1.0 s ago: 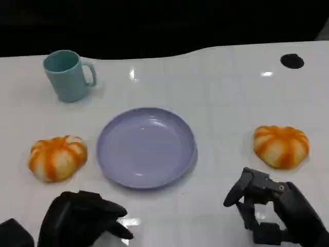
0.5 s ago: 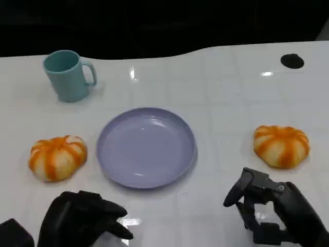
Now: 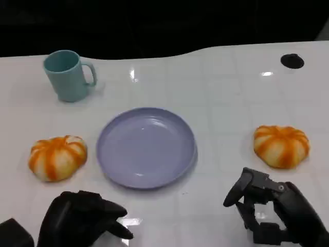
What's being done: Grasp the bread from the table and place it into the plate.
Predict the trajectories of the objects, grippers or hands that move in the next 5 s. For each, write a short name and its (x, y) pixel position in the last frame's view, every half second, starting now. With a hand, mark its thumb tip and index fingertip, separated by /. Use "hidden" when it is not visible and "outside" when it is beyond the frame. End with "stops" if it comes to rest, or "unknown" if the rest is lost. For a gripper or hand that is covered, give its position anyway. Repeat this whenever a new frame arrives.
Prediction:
orange striped bread: (281, 147) (281, 147) (281, 147) (281, 147) (281, 147) (281, 147) (278, 144) (270, 137) (258, 132) (230, 132) (201, 133)
right robot hand: (237, 202)/(225, 205) (236, 189)/(223, 174) (256, 168)/(246, 121) (263, 168)/(251, 121) (270, 169)/(256, 121) (279, 168)/(265, 124) (282, 164)/(271, 127) (274, 157)/(266, 124) (262, 152)/(256, 122) (235, 154)/(228, 123) (207, 155)/(199, 124)

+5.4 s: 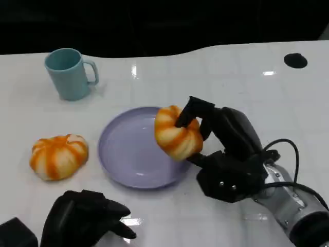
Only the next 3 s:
orange striped bread: (178, 133) (165, 137) (147, 158) (149, 159) stops
right robot hand: (186, 156)/(176, 126) (173, 161)/(161, 130) (163, 163)/(144, 119) (184, 178)/(165, 128) (212, 190)/(195, 154) (229, 206)/(221, 199) (235, 212)/(230, 210)

